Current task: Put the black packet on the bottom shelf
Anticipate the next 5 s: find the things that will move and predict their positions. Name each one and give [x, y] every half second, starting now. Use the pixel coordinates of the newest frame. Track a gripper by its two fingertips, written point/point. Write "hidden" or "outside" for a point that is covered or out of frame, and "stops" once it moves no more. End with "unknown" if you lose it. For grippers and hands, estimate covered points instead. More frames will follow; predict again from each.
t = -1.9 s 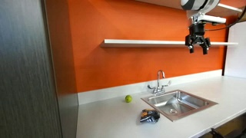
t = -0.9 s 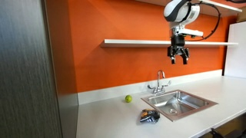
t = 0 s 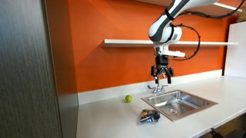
gripper: [169, 84]/[158, 84] [166, 93]/[155, 94] [166, 102]/[155, 104] [164, 106]/[153, 109] [161, 107]/[151, 110] [159, 108]/[149, 111] [158, 109]/[148, 112] [158, 110]/[148, 113] [156, 113]/[150, 114] [154, 113]/[154, 114] [154, 113]/[154, 113]

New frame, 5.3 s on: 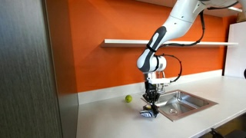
black snack packet: [150, 112] [150, 101] [153, 89] [155, 74] [155, 55] [151, 37] [145, 29] [140, 28] [135, 32] [133, 36] [132, 37]
gripper: [153, 109]/[153, 109] [154, 98]/[154, 99] [157, 88]/[156, 88] [159, 72]/[158, 72] [160, 53]/[159, 53] [155, 33]/[155, 33] [150, 24]/[150, 24] [144, 26]/[143, 26] [139, 30]/[139, 30] [137, 35]/[136, 35] [135, 37]/[134, 37]

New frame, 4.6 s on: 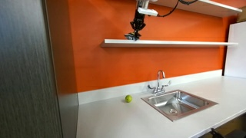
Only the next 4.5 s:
gripper: [136, 35]/[136, 35] [134, 37]/[134, 37] [136, 37]/[134, 37] [140, 35]/[132, 35] [141, 32]/[132, 31] [145, 29]/[135, 29] [152, 28]/[142, 28] [164, 33]/[153, 34] [173, 46]/[161, 46] [180, 55]/[168, 56]

